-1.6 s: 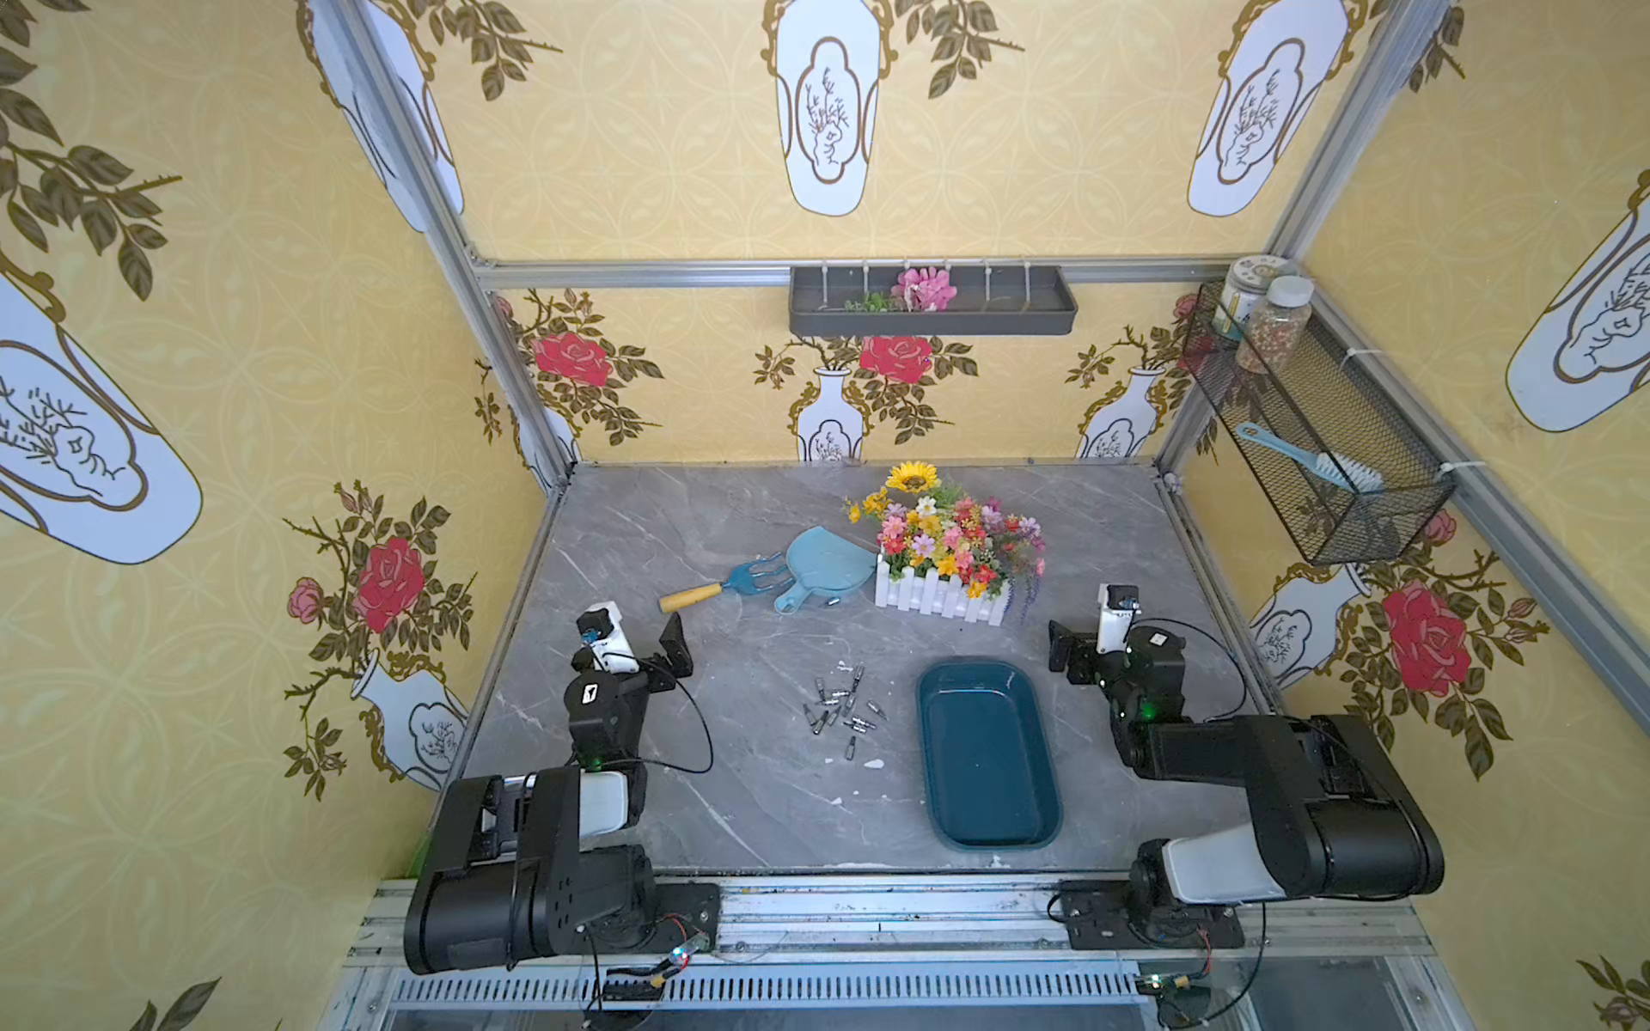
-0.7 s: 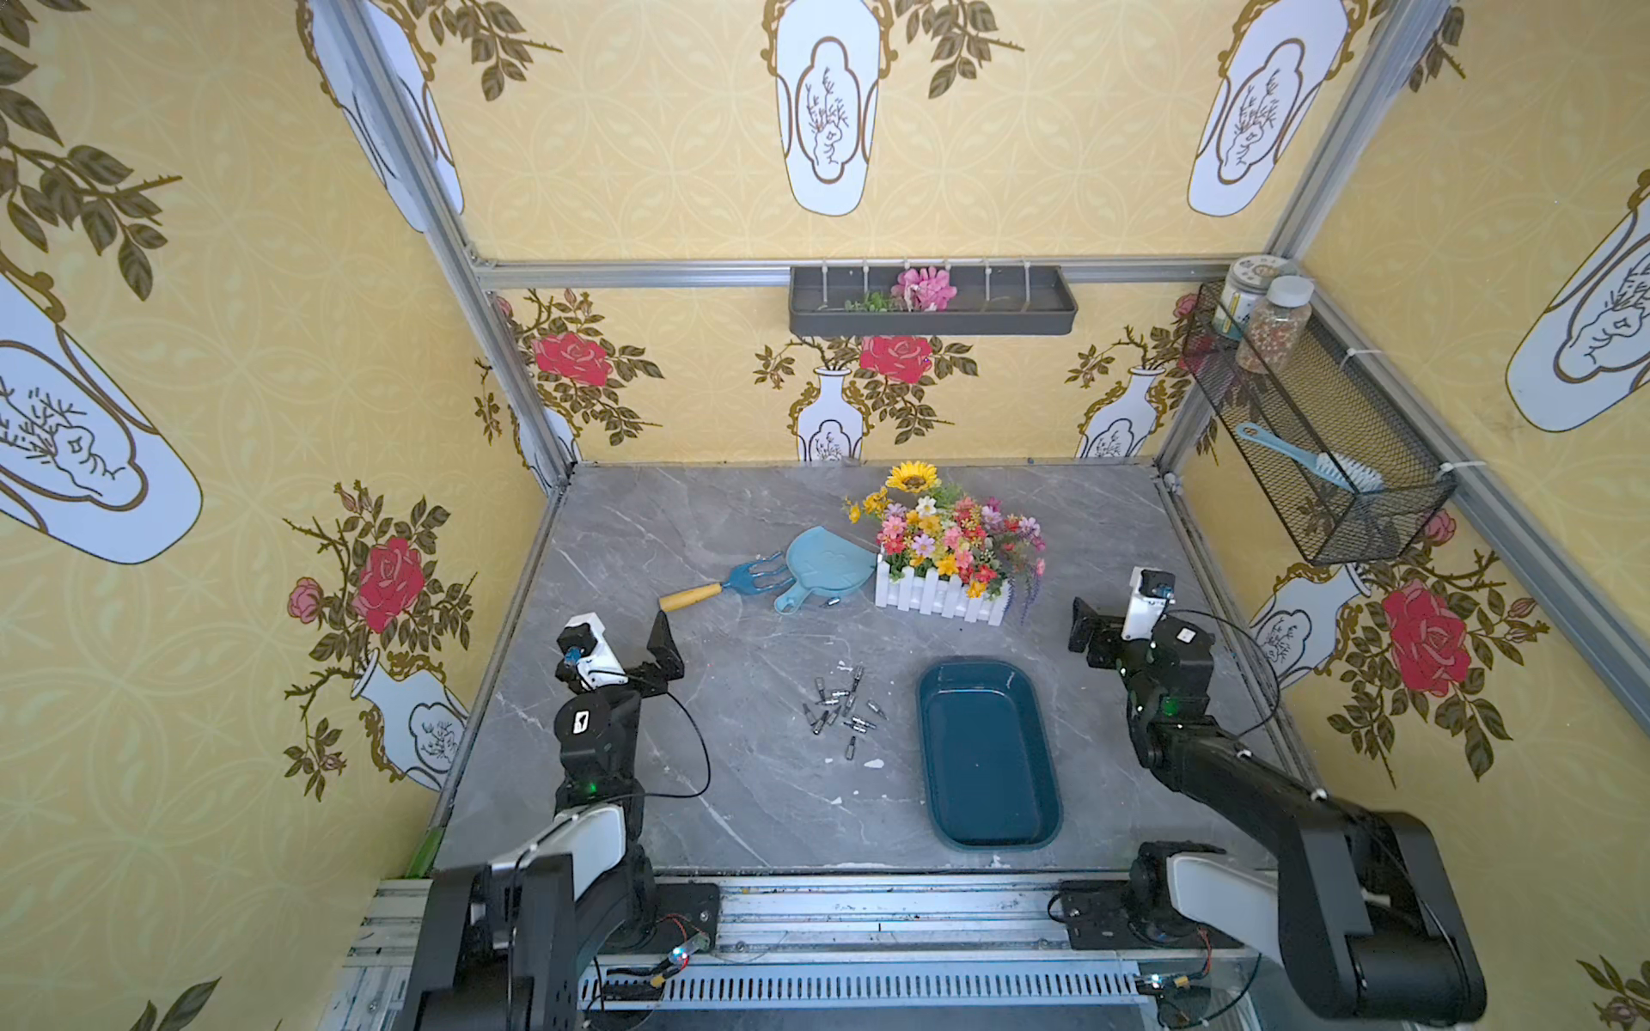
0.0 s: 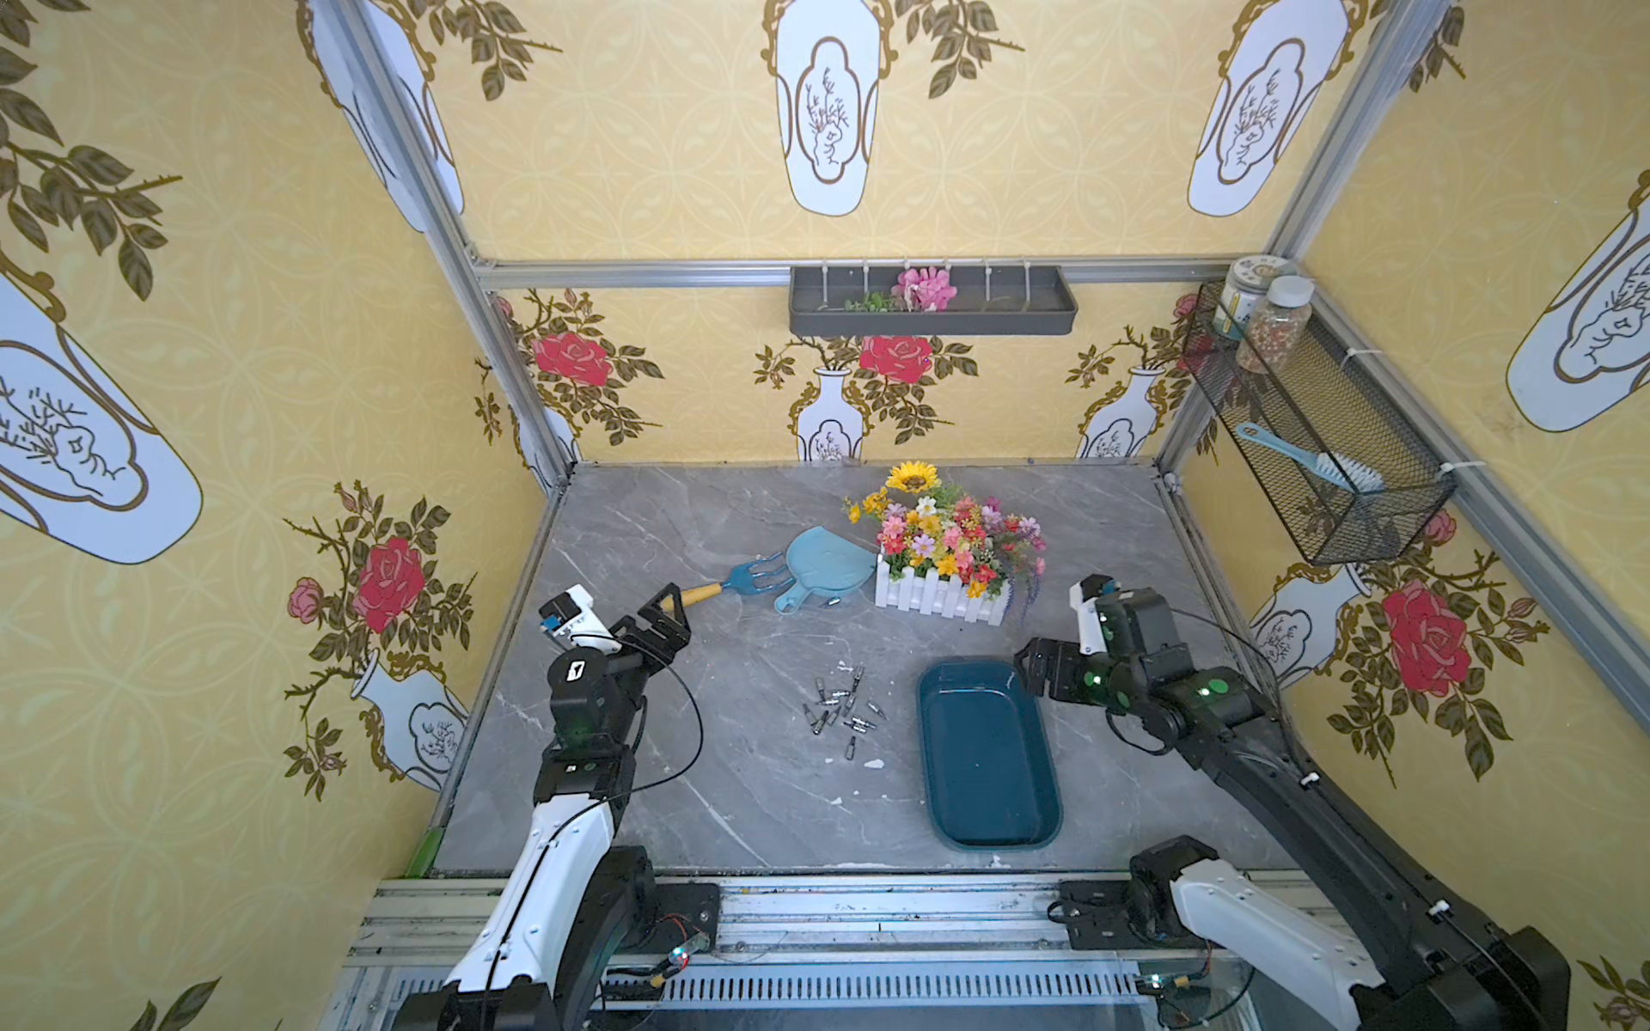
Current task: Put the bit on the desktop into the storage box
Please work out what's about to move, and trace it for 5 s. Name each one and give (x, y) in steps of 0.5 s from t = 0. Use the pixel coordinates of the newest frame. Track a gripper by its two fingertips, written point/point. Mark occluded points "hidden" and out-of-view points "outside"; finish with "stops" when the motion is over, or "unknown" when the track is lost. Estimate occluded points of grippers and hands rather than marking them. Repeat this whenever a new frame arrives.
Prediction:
teal storage box: (987, 750) (984, 744) (980, 738) (977, 704) (965, 670) (958, 647) stops
flowers in white fence planter: (946, 552) (946, 552) (946, 552) (946, 550) (946, 538) (945, 524) stops
robot's left gripper: (632, 617)/(675, 587) (651, 632)/(694, 601) (647, 629)/(691, 597) (646, 629)/(690, 596) (644, 628)/(689, 595) (644, 631)/(689, 597) (644, 625)/(691, 594) (695, 620)/(741, 601) (769, 606)/(807, 604) (816, 597)/(845, 600) (827, 599)/(853, 603)
robot's right gripper: (1018, 658)/(1078, 667) (1019, 710)/(1059, 713) (1026, 702)/(1034, 703) (1023, 667)/(1030, 667) (1007, 630)/(1014, 630) (992, 600)/(999, 600) (992, 602)/(1028, 602) (1014, 599)/(1066, 601) (1056, 598)/(1116, 613) (1075, 602)/(1134, 625) (1081, 606)/(1141, 629)

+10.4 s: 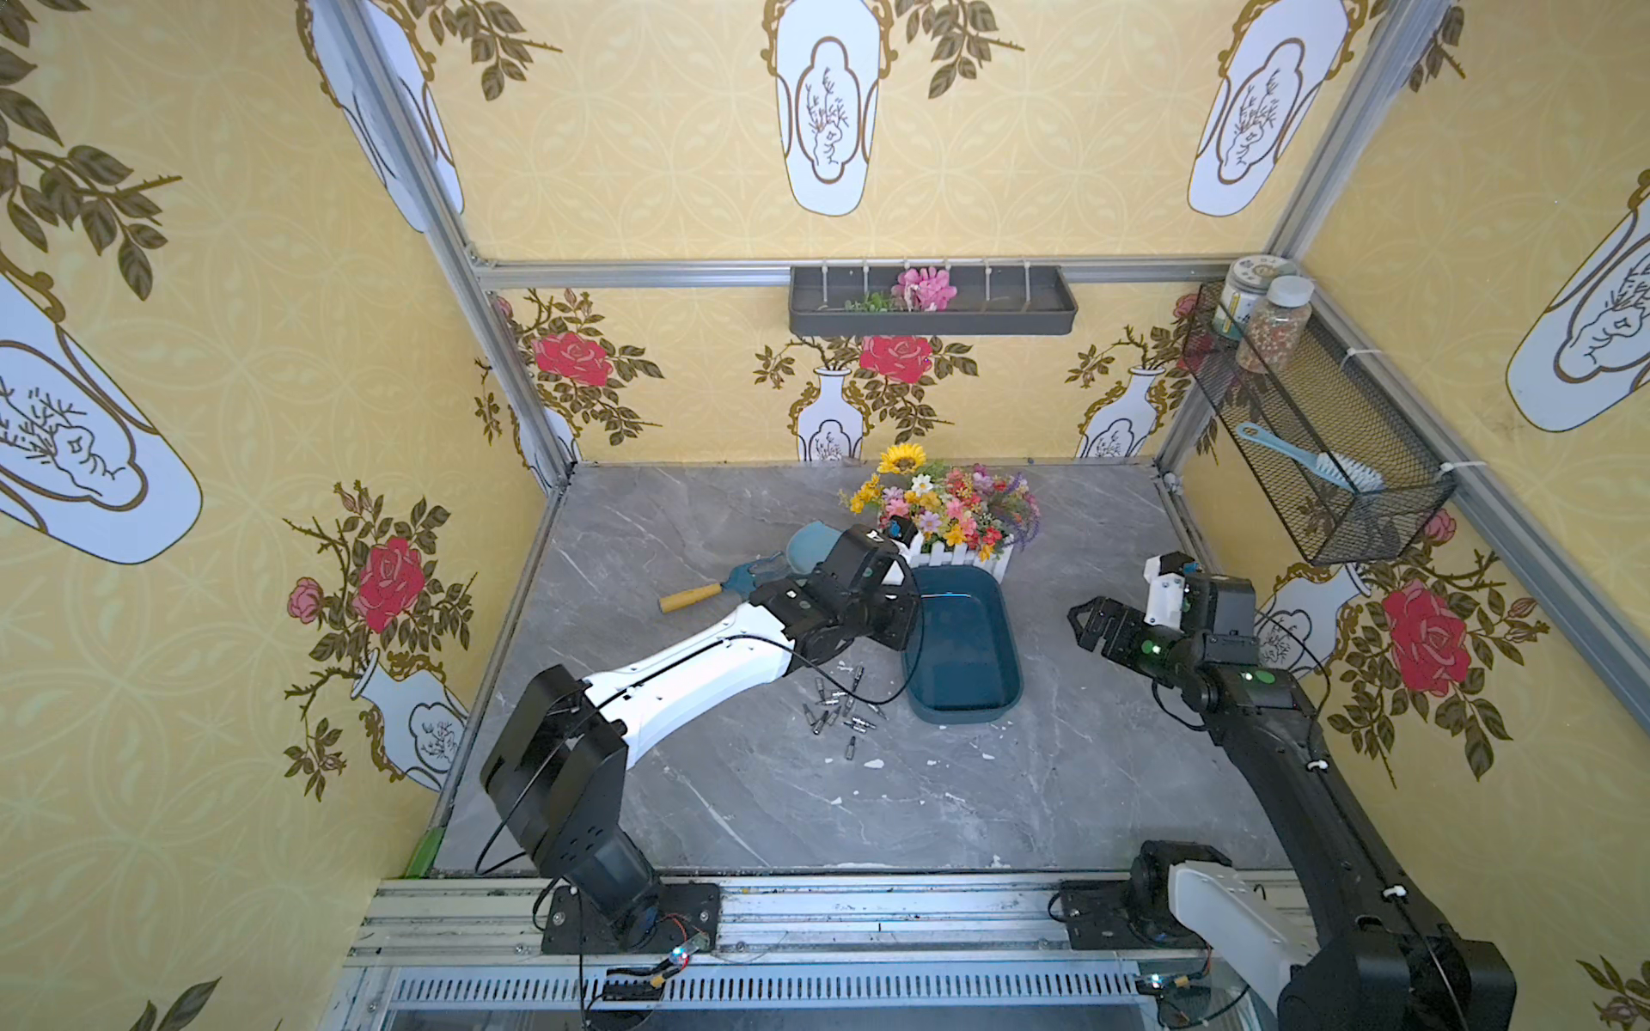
robot's left gripper: (908, 605)/(916, 608) (956, 622)/(964, 626) (957, 628)/(965, 632) (937, 614)/(968, 630) (867, 622)/(921, 649) (830, 645)/(891, 666) (834, 658)/(875, 668) (847, 660)/(876, 668) (850, 669)/(872, 676) stops

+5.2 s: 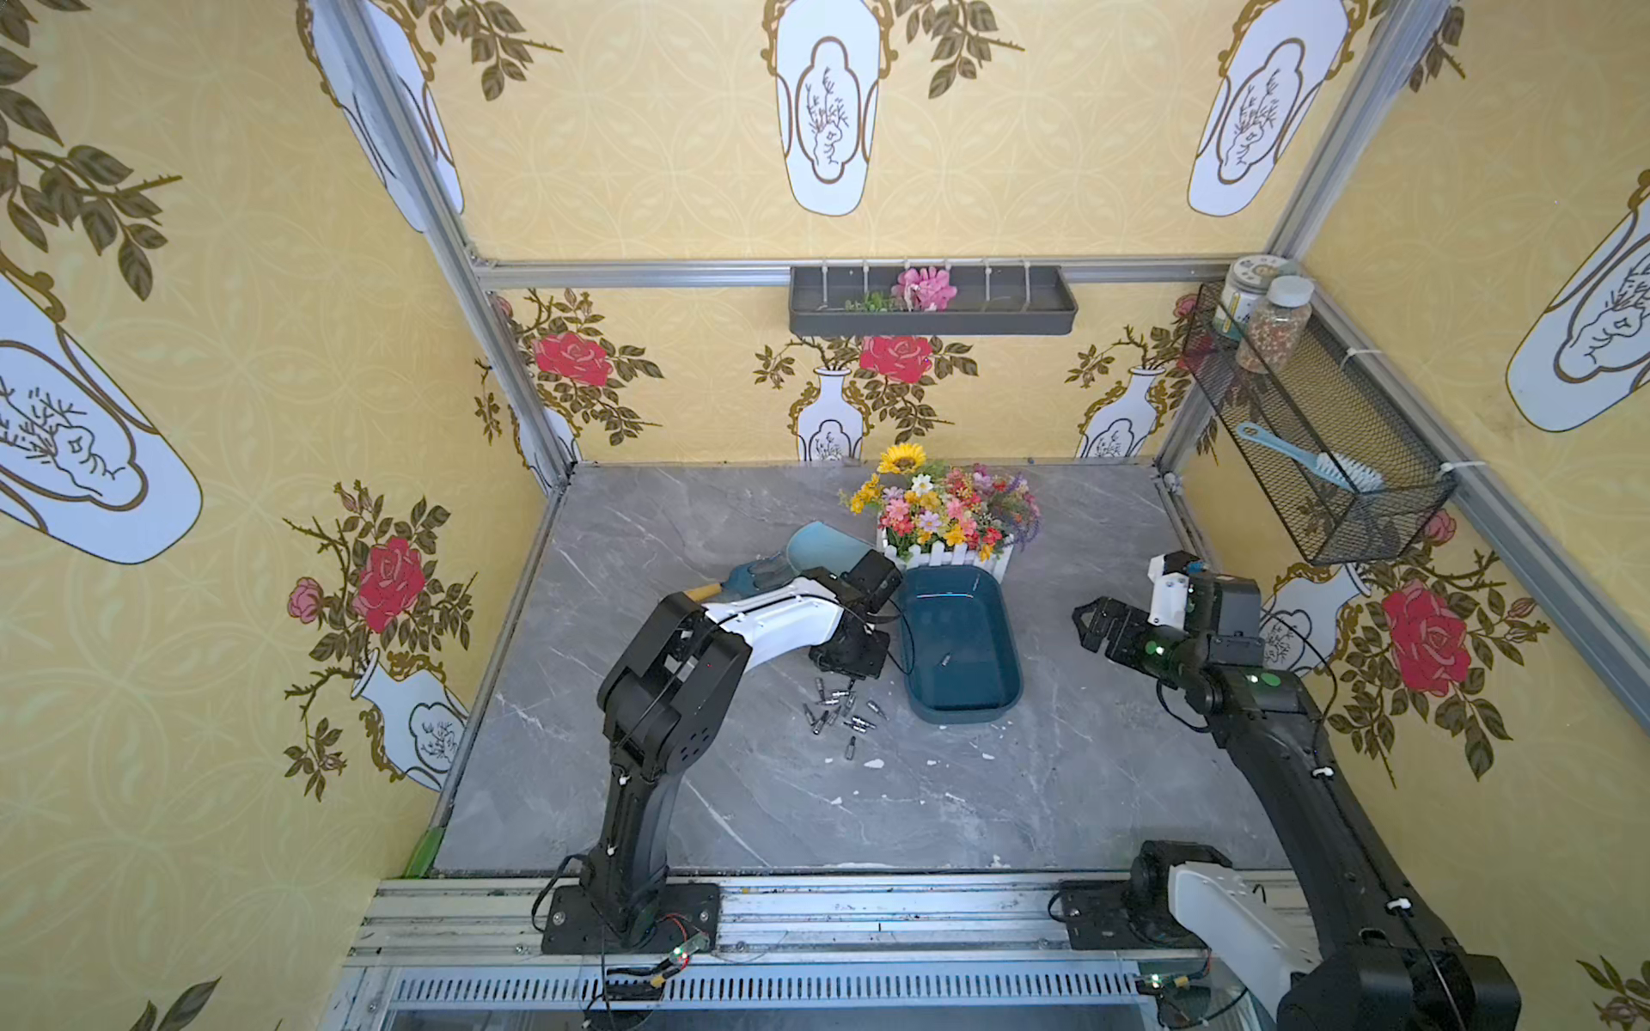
small silver bit: (853, 675) hidden hidden hidden hidden hidden hidden (982, 699) stops
robot's left gripper: (855, 668)/(864, 670) (862, 642)/(871, 644) (895, 612)/(904, 614) (934, 615)/(943, 618) (962, 636)/(971, 639) (966, 644)/(975, 647) (950, 636)/(981, 647) (901, 617)/(949, 638) (810, 614)/(877, 630) (733, 627)/(795, 612) (696, 641)/(738, 601)
robot's right gripper: (1076, 612)/(1133, 636) (1077, 612)/(1134, 635) (1078, 611)/(1135, 633) (1078, 614)/(1135, 637) (1077, 614)/(1134, 637) (1078, 616)/(1135, 638) (1078, 616)/(1135, 638) (1080, 613)/(1137, 636) (1075, 613)/(1132, 634) (1061, 611)/(1117, 629) (958, 608)/(1011, 601)

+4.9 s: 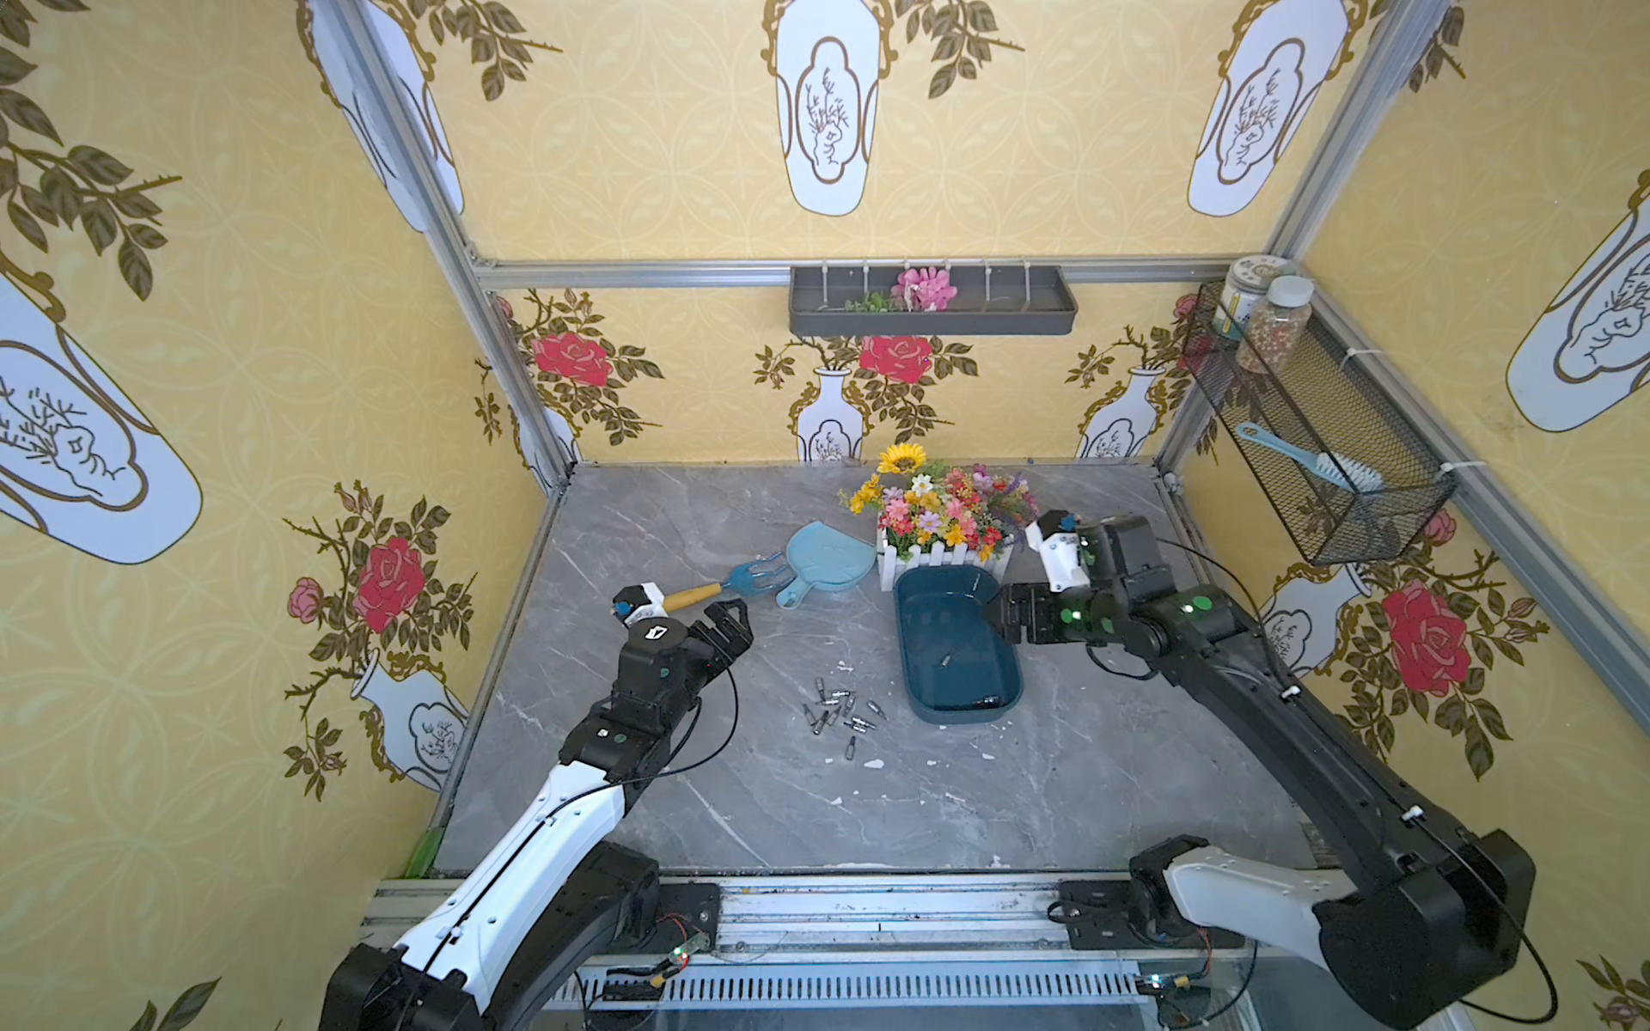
robot's right gripper: (983, 611)/(1037, 609) (874, 640)/(917, 616) (853, 683)/(881, 662) (858, 700)/(875, 687) (862, 706)/(878, 694) (868, 714)/(883, 703) (871, 713)/(879, 707) (871, 701)/(878, 696) (870, 674)/(878, 669) (926, 641)/(935, 637) (973, 638)/(982, 635)

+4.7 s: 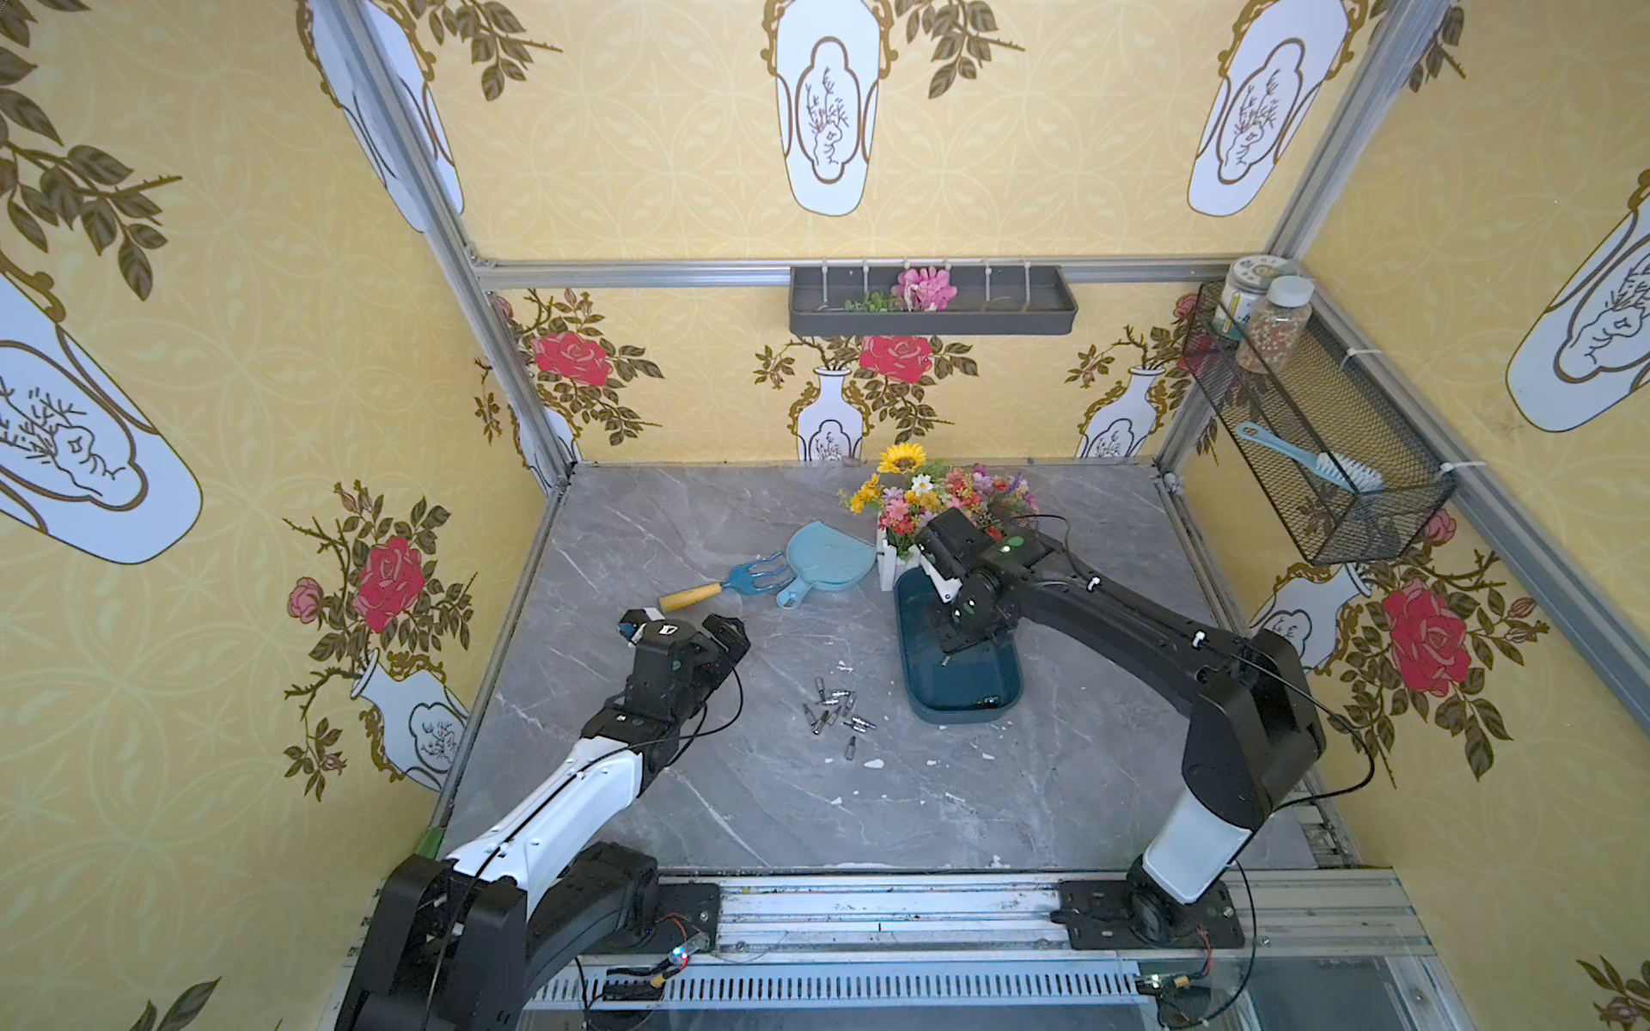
robot's right gripper: (952, 635)/(960, 631) (976, 640)/(985, 637) (976, 643)/(987, 639) (962, 644)/(995, 632) (894, 675)/(943, 647) (837, 746)/(885, 704) (833, 769)/(873, 737) (837, 773)/(867, 750) (842, 767)/(867, 750) (837, 760)/(854, 747) (840, 755)/(847, 749)

